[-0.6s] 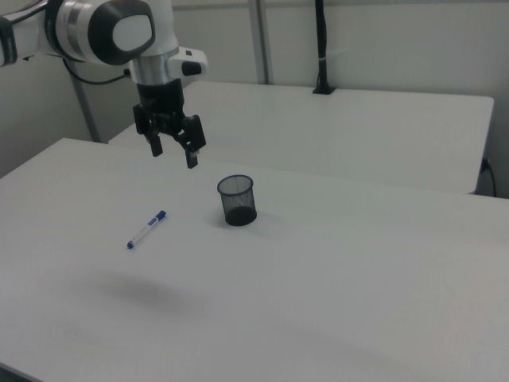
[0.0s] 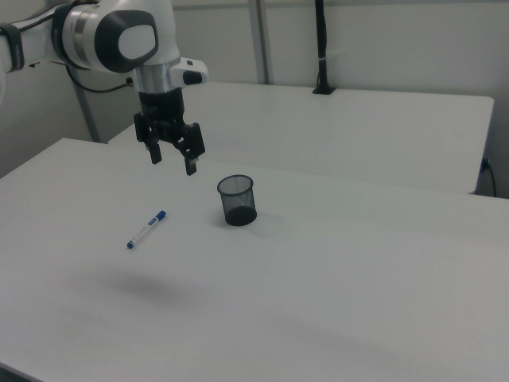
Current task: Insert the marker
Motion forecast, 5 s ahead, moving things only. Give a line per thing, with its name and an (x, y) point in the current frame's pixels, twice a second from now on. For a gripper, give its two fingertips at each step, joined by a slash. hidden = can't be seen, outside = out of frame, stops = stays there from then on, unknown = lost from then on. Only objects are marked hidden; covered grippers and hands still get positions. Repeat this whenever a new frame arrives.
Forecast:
blue and white marker: (146, 230) (146, 230) (146, 230) (146, 230) (146, 230) (146, 230) (146, 230) (146, 230) (145, 227) (144, 224) (157, 190)
gripper: (192, 172)/(160, 163) (192, 172)/(160, 162) (184, 179)/(152, 170) (177, 196)/(148, 188) (173, 213)/(146, 207) (166, 223)/(146, 217) (165, 224)/(147, 219) (166, 225)/(150, 220) (156, 223)/(151, 221) (156, 221)/(152, 220) (158, 177)/(153, 176)

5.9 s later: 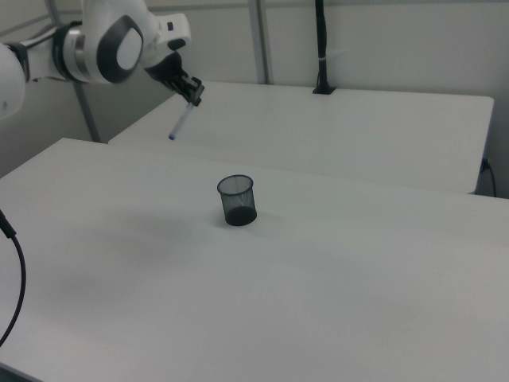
blue and white marker: (184, 118) (204, 135) (223, 151) (240, 164) (239, 157) (239, 167) (239, 187) (239, 194) stops
gripper: (198, 103)/(193, 101) (225, 120)/(220, 118) (248, 139)/(243, 138) (249, 153)/(244, 152) (247, 140)/(242, 139) (247, 151)/(243, 150) (257, 154)/(241, 150) (259, 144)/(233, 134) (237, 137)/(213, 127) (176, 149)/(152, 138) (167, 149)/(137, 140)

